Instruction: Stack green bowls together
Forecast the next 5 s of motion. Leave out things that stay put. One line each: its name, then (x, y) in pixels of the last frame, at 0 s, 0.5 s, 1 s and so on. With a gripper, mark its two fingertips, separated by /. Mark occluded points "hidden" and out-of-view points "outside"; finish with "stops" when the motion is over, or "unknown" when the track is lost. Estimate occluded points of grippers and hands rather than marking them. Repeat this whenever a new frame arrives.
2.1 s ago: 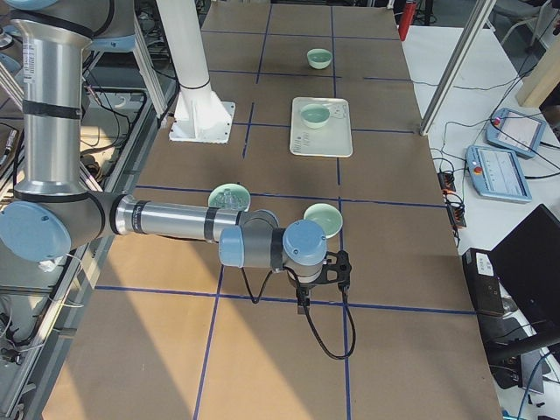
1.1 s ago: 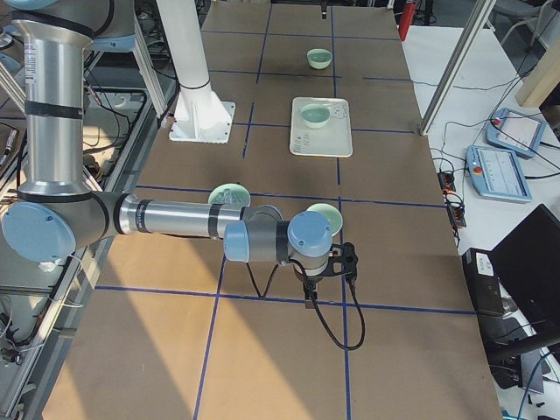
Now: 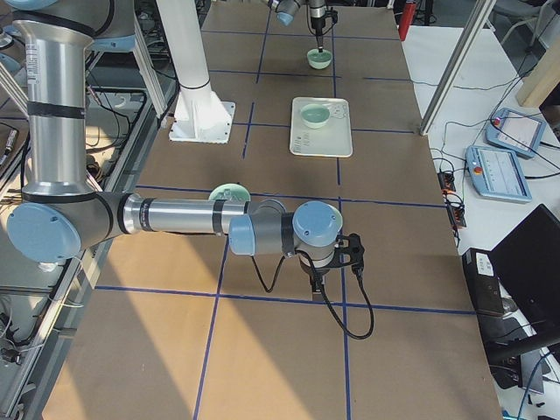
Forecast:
green bowl: (319, 59) (323, 55) (326, 50) (330, 49) (336, 51) (339, 54) (333, 65) (328, 77) (323, 89) (319, 101) (316, 108)
left gripper: (318, 301)/(318, 293) (322, 290)/(322, 283) (326, 280)/(326, 272) (327, 271)/(327, 263) (322, 263)/(322, 255) (318, 255)/(319, 247) (319, 246)/(320, 240) (322, 238)/(322, 232) (327, 228)/(328, 223) (333, 219)/(333, 214) (336, 201)/(336, 196)
right gripper: (320, 53)/(320, 50) (322, 49)/(322, 46) (324, 45)/(324, 42) (326, 44)/(326, 40) (330, 46)/(328, 43) (332, 49)/(330, 46) (326, 60)/(324, 57) (320, 71)/(318, 69) (316, 83)/(314, 81) (312, 95)/(310, 92) (316, 91)/(314, 89)

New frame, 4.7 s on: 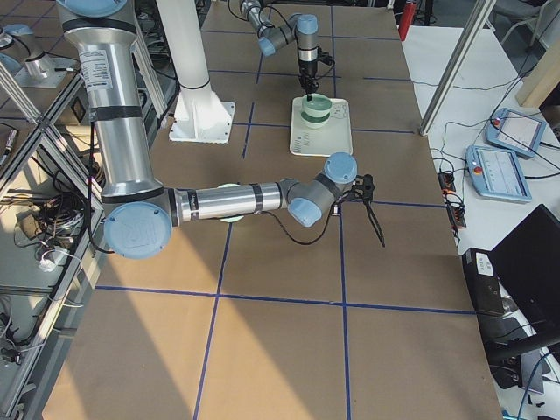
green bowl: hidden hidden hidden (326, 101) (323, 104) (318, 109) stops
left gripper: (335, 215)/(335, 210) (337, 190)/(337, 185) (339, 165)/(339, 160) (331, 132)/(331, 128) (324, 117)/(324, 113) (319, 117)/(320, 112) (321, 121)/(322, 117) (334, 153)/(337, 149) (349, 194)/(354, 190) (348, 230)/(353, 226) (339, 264)/(344, 260)
right gripper: (310, 100)/(308, 97) (320, 85)/(318, 83) (330, 71)/(329, 69) (338, 53)/(337, 52) (342, 43)/(340, 42) (343, 40)/(341, 38) (342, 39)/(341, 37) (341, 28)/(339, 26) (338, 13)/(337, 11) outside outside

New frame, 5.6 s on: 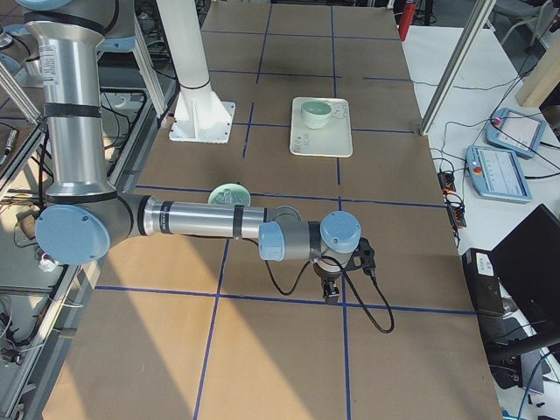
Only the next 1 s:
left gripper: (330, 304)/(334, 298) (325, 301)/(328, 294) (322, 298)/(323, 291)

